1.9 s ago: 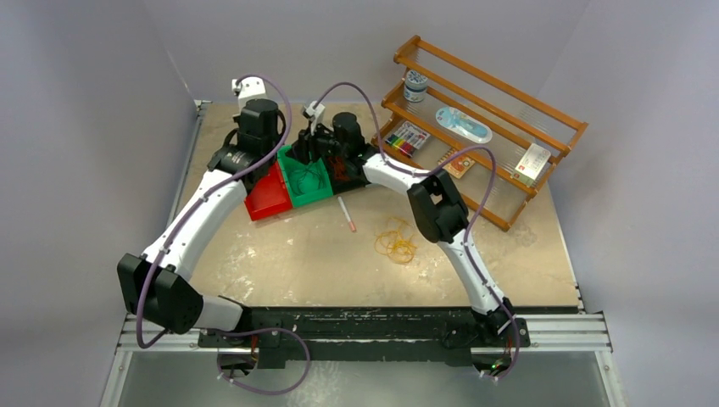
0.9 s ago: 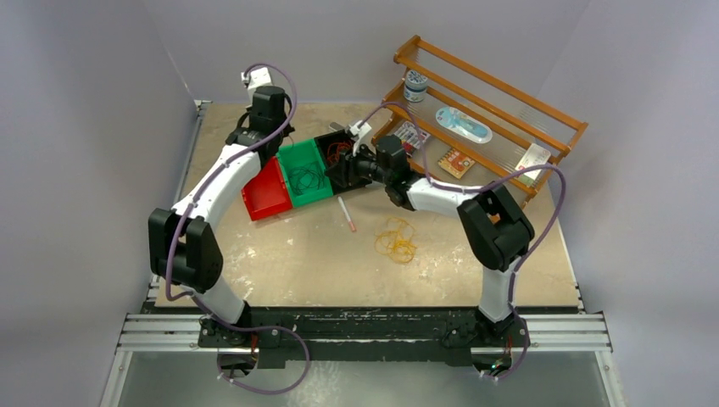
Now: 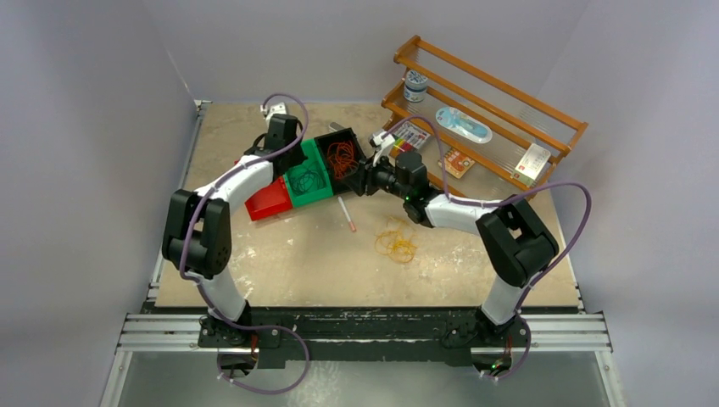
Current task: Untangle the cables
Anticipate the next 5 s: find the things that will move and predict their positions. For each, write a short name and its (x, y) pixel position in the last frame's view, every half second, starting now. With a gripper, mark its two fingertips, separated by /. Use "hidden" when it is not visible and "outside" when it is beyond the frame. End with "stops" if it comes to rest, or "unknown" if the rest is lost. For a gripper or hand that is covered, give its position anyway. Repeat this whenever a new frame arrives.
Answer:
yellow cable: (397, 243) (397, 243) (397, 243) (397, 243) (397, 243) (397, 243) (397, 243) (396, 242) (392, 237) (398, 188) (380, 165)
yellow cable: (395, 242) (395, 242) (395, 242) (395, 242) (395, 242) (395, 242) (395, 242) (395, 241) (394, 240) (394, 230) (391, 218)
robot's left gripper: (297, 156)/(298, 156) (299, 165)/(303, 164) (289, 148)/(301, 144) (325, 181)/(338, 180) (352, 205)/(365, 207) (365, 214)/(380, 217) (373, 220)/(383, 222) (377, 221)/(378, 222) (382, 205)/(383, 205) (390, 150)/(392, 150) (364, 102)/(366, 102)
robot's right gripper: (343, 178)/(351, 172) (345, 178)/(353, 172) (353, 178)/(361, 172) (375, 195)/(387, 190) (394, 225)/(407, 222) (397, 227)/(409, 226) (397, 227)/(409, 226) (396, 227)/(410, 226) (383, 217)/(398, 217) (378, 215)/(389, 215) (378, 215)/(385, 215)

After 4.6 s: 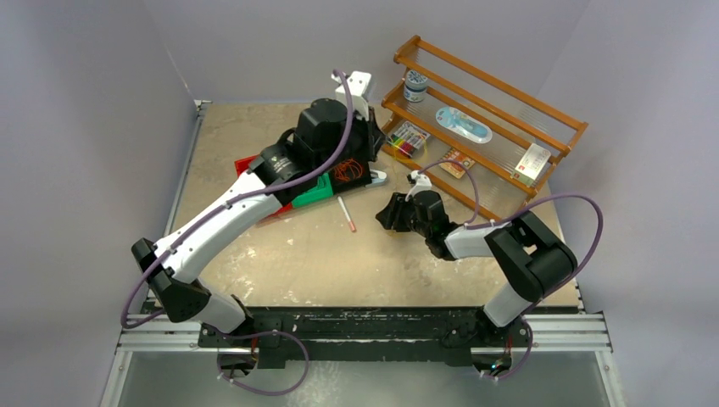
yellow cable: (400, 171) (373, 163) (351, 131) (340, 160) (202, 126) (303, 139) (345, 142) (340, 140) (336, 138) (332, 138) (332, 142)
robot's left gripper: (385, 136)/(387, 137) (354, 88)/(356, 88) (296, 38)/(299, 38) (249, 25)/(252, 25) (218, 12)/(221, 11) (256, 37)/(258, 37) (276, 44)/(278, 44) (310, 64)/(312, 64) (313, 68)/(315, 68) stops
robot's right gripper: (377, 215)/(388, 215) (378, 217)/(385, 217) (380, 223)/(386, 222) (382, 225)/(388, 225) (382, 226)/(389, 226) (382, 202)/(401, 199) (392, 193)/(413, 180) (353, 178)/(366, 151) (340, 168)/(343, 160) (336, 174)/(343, 151) (329, 172)/(333, 156)

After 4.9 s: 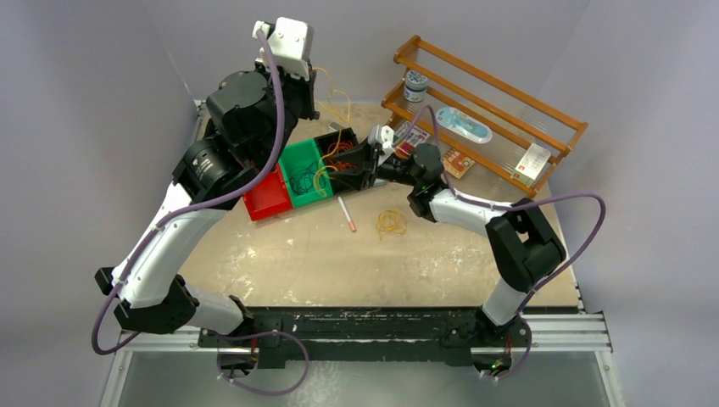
yellow cable: (331, 143) (339, 139) (342, 134) (317, 132) (274, 169) (257, 185) (259, 186) (261, 187) (263, 188) (265, 192) (265, 193)
robot's left gripper: (313, 69)/(315, 70) (313, 69)/(315, 70) (309, 73)/(311, 73) (249, 109)/(251, 109) (204, 179)/(205, 178) (186, 178)/(187, 177) (206, 170)/(207, 169) (212, 161)/(213, 160) (233, 159)/(234, 159) (253, 176)/(254, 175) (256, 181)/(257, 180)
robot's right gripper: (329, 172)/(332, 158) (337, 176)/(346, 150) (332, 159)/(332, 159) (325, 146)/(325, 146) (264, 148)/(264, 148) (242, 175)/(242, 175) (254, 187)/(258, 177) (285, 169)/(294, 153) (317, 193)/(327, 177) (335, 205)/(346, 190) (347, 200)/(361, 185)

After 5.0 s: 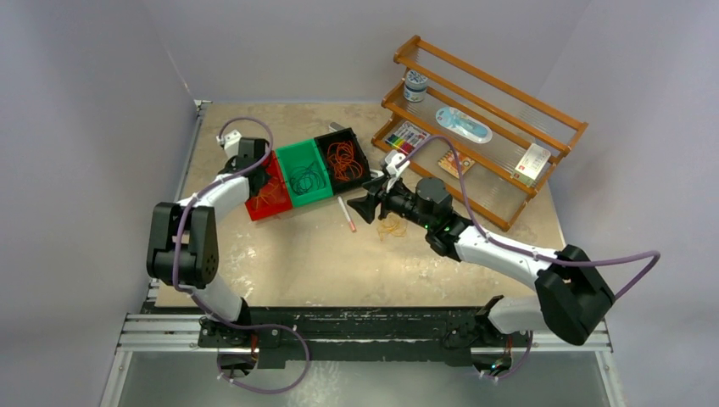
robot's left gripper: (256, 181)/(257, 180) (258, 185)/(260, 185) (249, 175)/(260, 168) (243, 171)/(257, 161) (245, 174)/(259, 164) (272, 178)/(288, 172) (324, 201)/(339, 199) (366, 206)/(380, 205) (375, 215)/(386, 214) (372, 213)/(385, 214) (375, 207)/(388, 212)
robot's right gripper: (348, 200)/(361, 185) (352, 203)/(366, 188) (360, 197)/(376, 183) (370, 195)/(389, 183) (370, 196)/(389, 186) (385, 189)/(404, 185) (392, 210)/(407, 209) (397, 211)/(402, 210) stops

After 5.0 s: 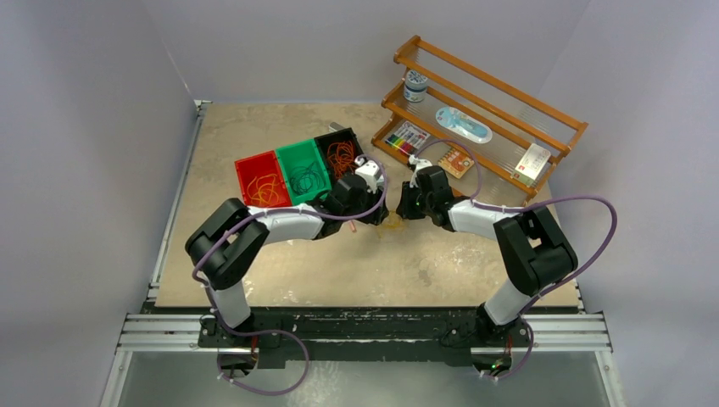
robot's left gripper: (375, 208)/(388, 213) (367, 203)/(380, 207) (369, 210)/(385, 206) (374, 218)/(390, 211) (376, 221)/(391, 213) (372, 227)/(388, 218) (369, 228)/(385, 219) (370, 229)/(385, 221) (373, 233)/(388, 226) (377, 228)/(380, 226) (369, 226)/(370, 226)

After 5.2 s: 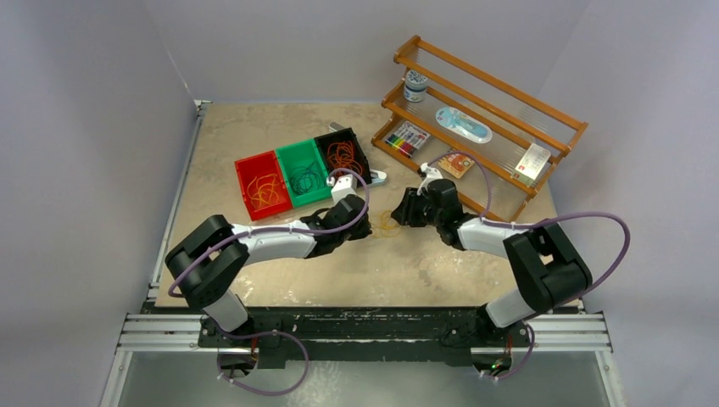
yellow cable: (384, 224) (382, 216) (373, 216) (365, 221) (371, 216) (374, 192) (363, 156) (336, 120) (341, 160) (339, 134) (356, 143)
robot's left gripper: (368, 225)/(369, 224) (361, 220)/(362, 220) (351, 195)/(352, 195) (360, 207)/(361, 207) (367, 204)/(368, 204) (381, 154)/(382, 154) (348, 118)/(350, 118) (308, 78)/(310, 78) (315, 92)/(317, 92) (334, 101)/(335, 101) (340, 98)/(342, 99)
robot's right gripper: (392, 214)/(401, 214) (395, 212)/(395, 212) (409, 180)/(410, 180) (389, 208)/(404, 200) (363, 210)/(375, 198) (359, 195)/(366, 189) (358, 189)/(364, 185) (363, 213)/(374, 206) (368, 193)/(380, 179) (364, 177)/(373, 156) (342, 174)/(351, 152)

